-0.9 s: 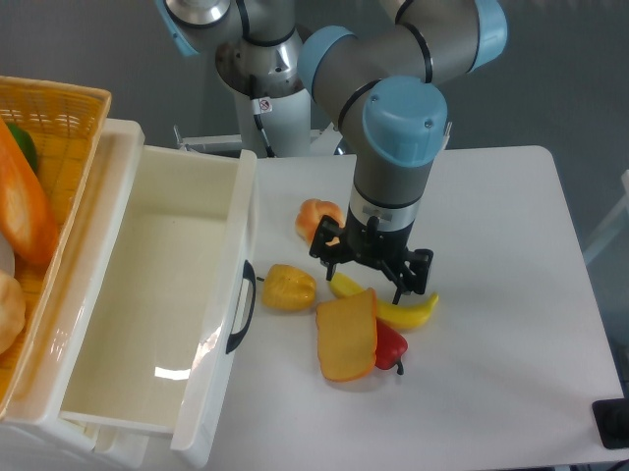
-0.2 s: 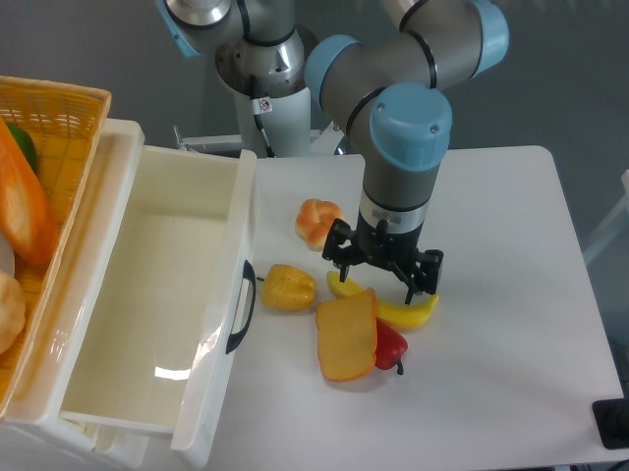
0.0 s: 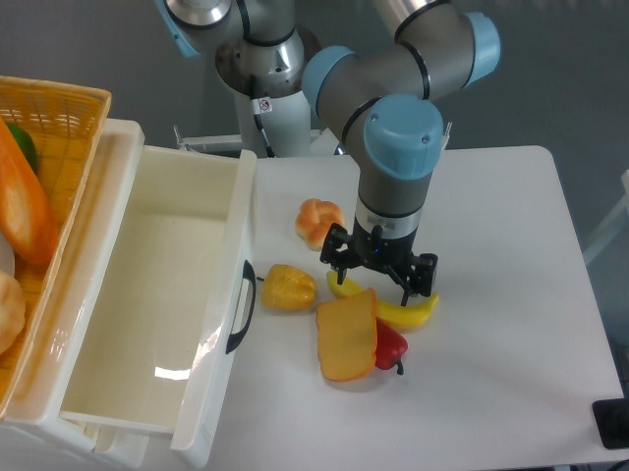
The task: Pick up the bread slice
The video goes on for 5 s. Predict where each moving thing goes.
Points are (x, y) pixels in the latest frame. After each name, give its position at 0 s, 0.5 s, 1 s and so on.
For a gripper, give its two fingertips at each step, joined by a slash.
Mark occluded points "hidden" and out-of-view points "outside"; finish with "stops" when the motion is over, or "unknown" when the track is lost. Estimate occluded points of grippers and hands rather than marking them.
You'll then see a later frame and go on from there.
bread slice: (347, 337) (347, 337) (347, 337) (347, 337) (347, 337) (347, 337) (347, 337) (344, 337) (336, 336) (338, 334) (343, 311)
gripper: (401, 299)/(343, 279) (388, 310)/(334, 289) (387, 330)/(334, 311) (382, 359)/(330, 338) (391, 368)/(338, 348) (390, 371)/(339, 351) (385, 370)/(335, 350) (375, 368)/(334, 351) (356, 361)/(346, 357) (351, 355)/(351, 355) (355, 335)/(355, 335)

